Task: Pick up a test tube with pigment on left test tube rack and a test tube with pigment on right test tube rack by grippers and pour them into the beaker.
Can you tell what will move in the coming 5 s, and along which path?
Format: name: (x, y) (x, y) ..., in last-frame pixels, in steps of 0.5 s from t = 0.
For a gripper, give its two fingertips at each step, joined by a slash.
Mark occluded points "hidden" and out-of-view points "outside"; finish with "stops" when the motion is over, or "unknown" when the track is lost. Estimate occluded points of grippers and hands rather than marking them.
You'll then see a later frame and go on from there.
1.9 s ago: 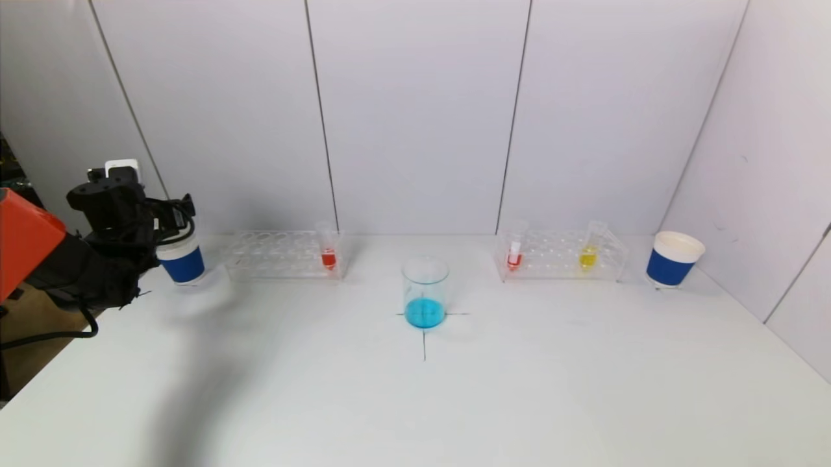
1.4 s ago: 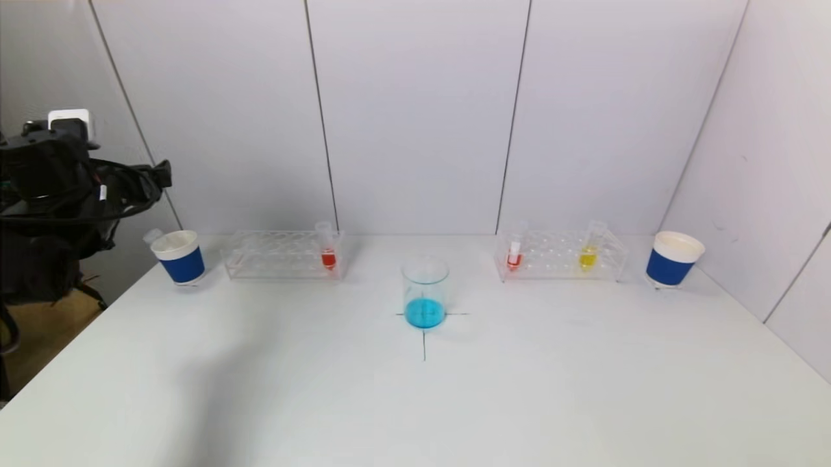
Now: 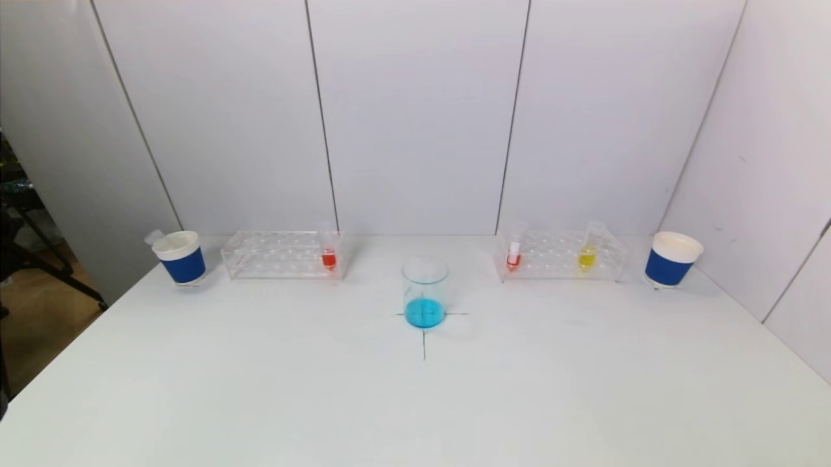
robot's right gripper: outside outside outside outside outside outside outside outside (750, 192)/outside (663, 196)/(735, 195) (618, 219)/(679, 222)

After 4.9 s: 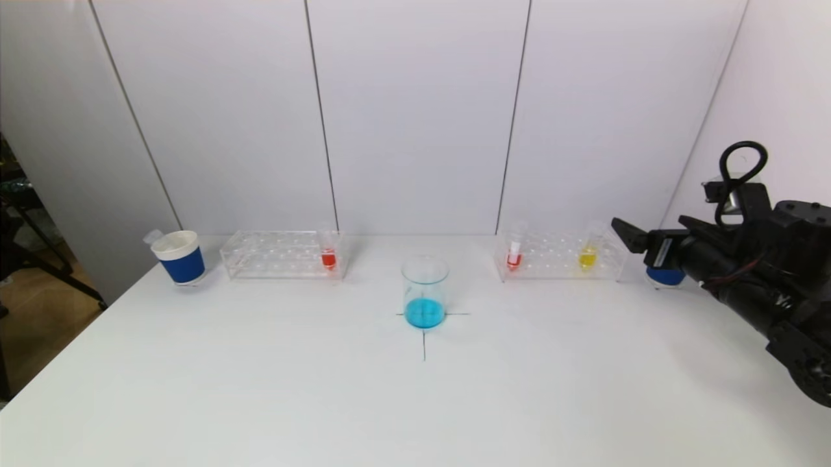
robot's right gripper: (622, 217)/(685, 219) (597, 231)/(654, 234) (589, 235)/(643, 240) (588, 232)/(641, 236) (584, 224)/(636, 229) (578, 222)/(629, 227) (573, 226)/(622, 230) (571, 226)/(620, 230) (573, 225)/(621, 230) (573, 225)/(622, 230) (582, 226)/(612, 229)

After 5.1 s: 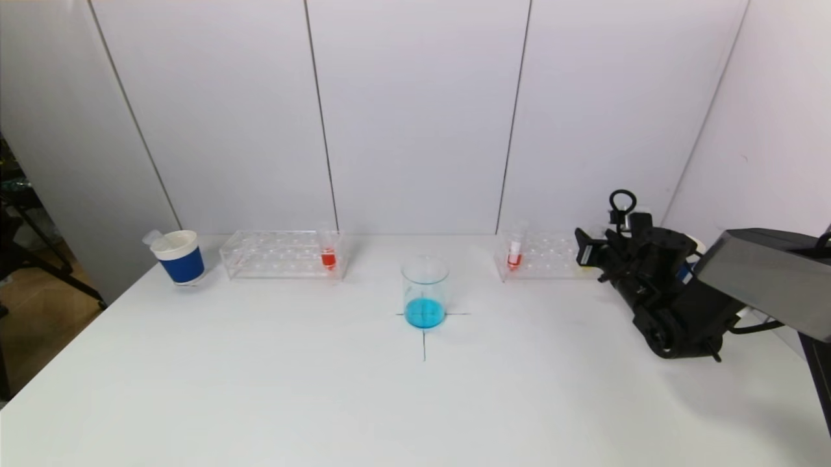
test tube with yellow pigment: (591, 246) (592, 246) (593, 245) (595, 236) (600, 217) (610, 183) (605, 144) (563, 114) (522, 123) (509, 138) (488, 161)
robot's right gripper: (585, 227)/(609, 229) (591, 227)/(604, 228) (591, 225)/(604, 226) (591, 216)/(605, 217) (598, 196)/(612, 197) (608, 160)/(623, 160) (606, 113)/(622, 112) (553, 86)/(569, 82) (507, 105)/(519, 95) (494, 128)/(501, 114) (471, 160)/(476, 145)

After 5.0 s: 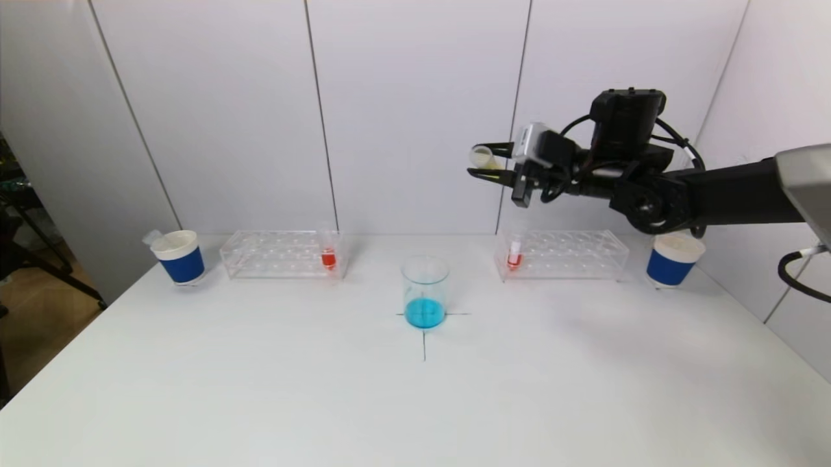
test tube with yellow pigment: (488, 161) (470, 191) (456, 213) (450, 223) (443, 233) (442, 230) (440, 223) (440, 217) (442, 213) (443, 209) (445, 206)
robot's right gripper: (471, 160)/(476, 145) (447, 200)/(450, 184) (435, 218)/(436, 203) (432, 229)/(433, 215) (430, 236)/(430, 222) (429, 232)/(428, 219) (428, 225)/(426, 211) (427, 219)/(426, 206) (429, 215)/(427, 203) stops

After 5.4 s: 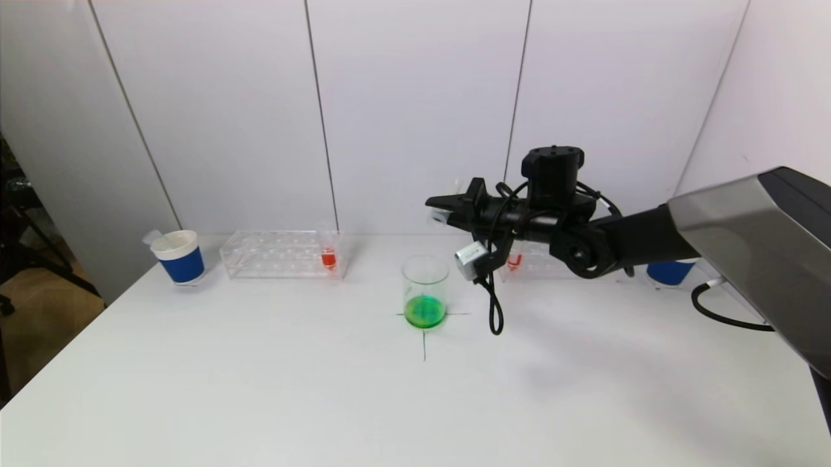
test tube with yellow pigment: (447, 204) (449, 198) (451, 193) (456, 183) (474, 162) (500, 141) (536, 126) (598, 111) (676, 113) (710, 131) (713, 155)
robot's right gripper: (434, 207)/(430, 196) (430, 222)/(427, 210) (429, 202)/(431, 188) (441, 176)/(448, 162) (457, 149)/(469, 139) (489, 123)/(503, 120) (535, 94)/(552, 94) (596, 85)/(614, 85) (679, 81)/(698, 82) (716, 108)/(736, 109) (712, 133)/(730, 135)

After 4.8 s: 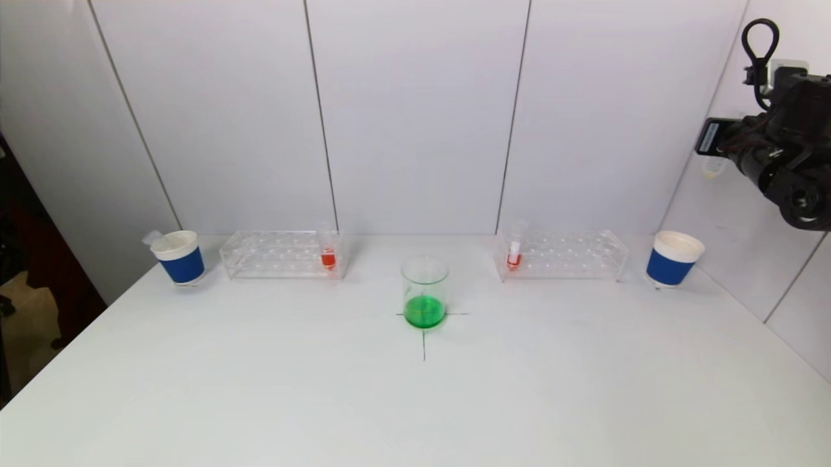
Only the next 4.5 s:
test tube with yellow pigment: (721, 144) (702, 171) (690, 193) (685, 207) (682, 219) (679, 230) (678, 232) (678, 234) (676, 242) (675, 248)
robot's right gripper: (720, 119)/(739, 121) (704, 148)/(721, 150) (691, 172)/(707, 175) (690, 185)/(705, 188) (688, 198)/(703, 201) (685, 208)/(700, 211) (685, 209)/(700, 212) (685, 208)/(700, 211) (676, 205)/(712, 212) (666, 201)/(725, 214)

